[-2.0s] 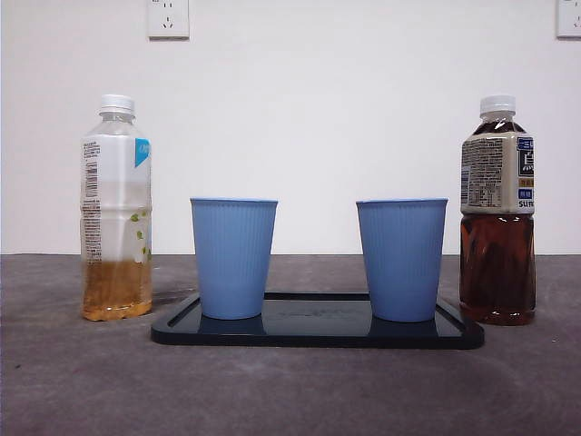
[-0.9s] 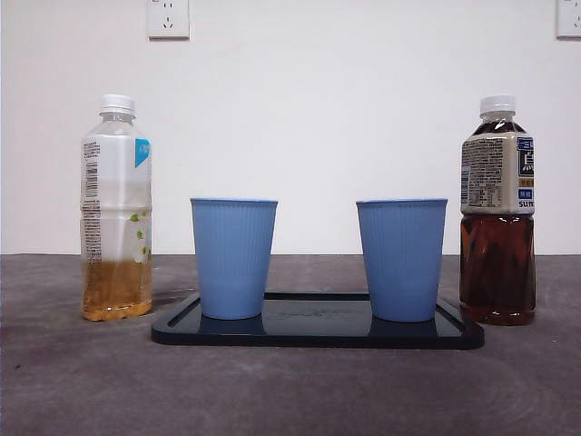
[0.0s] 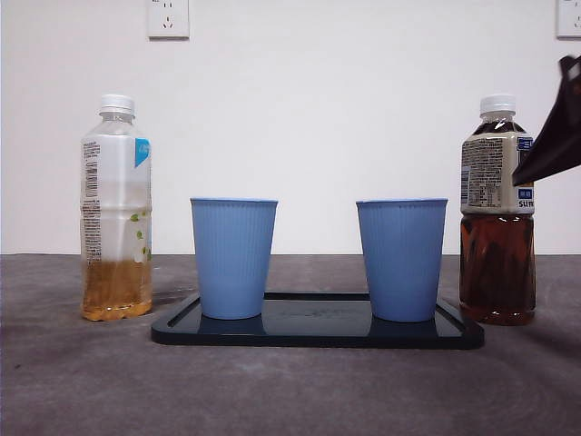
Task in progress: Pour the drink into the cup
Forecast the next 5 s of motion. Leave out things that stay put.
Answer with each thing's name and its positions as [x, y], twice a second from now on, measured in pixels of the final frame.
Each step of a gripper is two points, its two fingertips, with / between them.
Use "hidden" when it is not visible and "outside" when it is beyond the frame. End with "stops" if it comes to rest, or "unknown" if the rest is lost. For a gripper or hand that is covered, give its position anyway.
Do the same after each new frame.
dark tea bottle: [497, 214] [497, 214] [498, 214] [501, 214] [521, 195] [550, 149] [560, 102] [541, 132] [536, 137] [534, 137] [527, 92]
right gripper: [514, 180]/[579, 204] [475, 219]/[561, 235] [464, 226]/[545, 243] [462, 232]/[510, 243] [484, 218]/[523, 226] [533, 175]/[559, 180] [577, 129]/[579, 134] [577, 166]/[579, 164] [572, 169]/[579, 167] [570, 169]/[579, 167] [528, 128]/[556, 127]

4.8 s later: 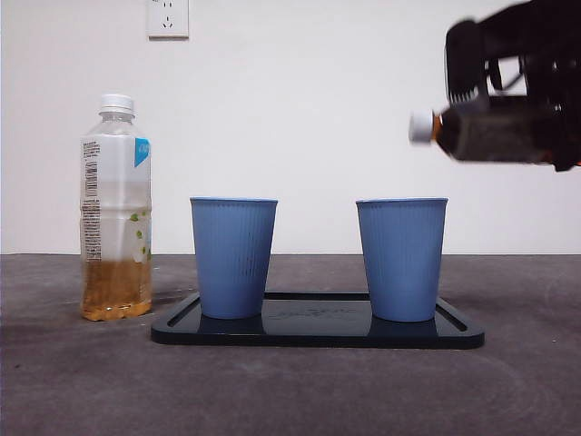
dark tea bottle: [528, 129] [525, 51] [516, 152] [493, 211] [493, 214] [499, 214] stops
left gripper: outside outside outside outside outside outside [72, 54]/[0, 95] [106, 160]/[27, 187] [135, 227]/[57, 242] [151, 244]/[80, 255] [152, 247]/[100, 255]
right gripper: [559, 169]/[577, 164] [491, 82]/[531, 86] [477, 178]/[518, 181] [456, 233]/[498, 237] [451, 237]/[499, 239] [461, 230]/[520, 233] [483, 145]/[553, 178] [505, 53]/[572, 110] [511, 30]/[576, 93] stops

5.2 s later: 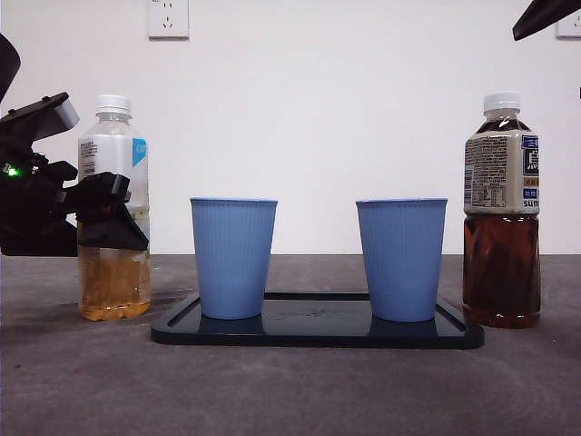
white-labelled amber drink bottle: [113, 212] [99, 199] [78, 156] [69, 122] [67, 113] [85, 139] [101, 156] [108, 148] [107, 36] [86, 126] [96, 197]
left gripper: [147, 246]/[107, 253] [128, 237]/[90, 241] [92, 200]/[59, 200] [63, 164]/[36, 165] [43, 154]/[21, 156] [50, 174]/[30, 174] [65, 189]/[45, 187] [75, 185]/[55, 184] [126, 73]/[87, 76] [123, 166]/[80, 175] [133, 232]/[91, 242]
right gripper: [515, 35]/[579, 94] [516, 39]/[579, 97] [516, 40]/[579, 97] [519, 49]/[579, 105] [525, 64]/[579, 118] [530, 77]/[579, 130] [531, 81]/[579, 133] stops

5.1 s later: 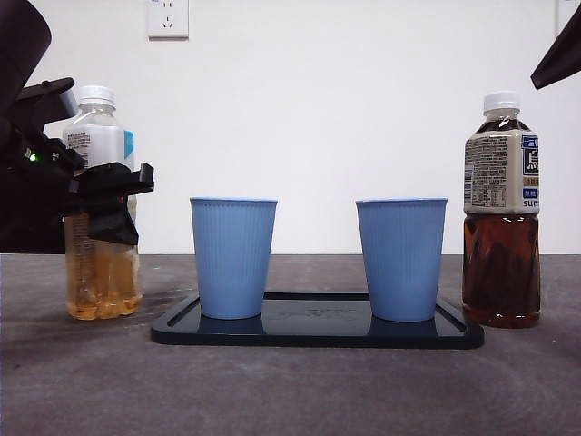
left gripper: [137, 241]/[94, 251] [143, 243]/[97, 252] [134, 216]/[51, 226] [61, 150]/[0, 173] outside outside outside outside outside outside outside

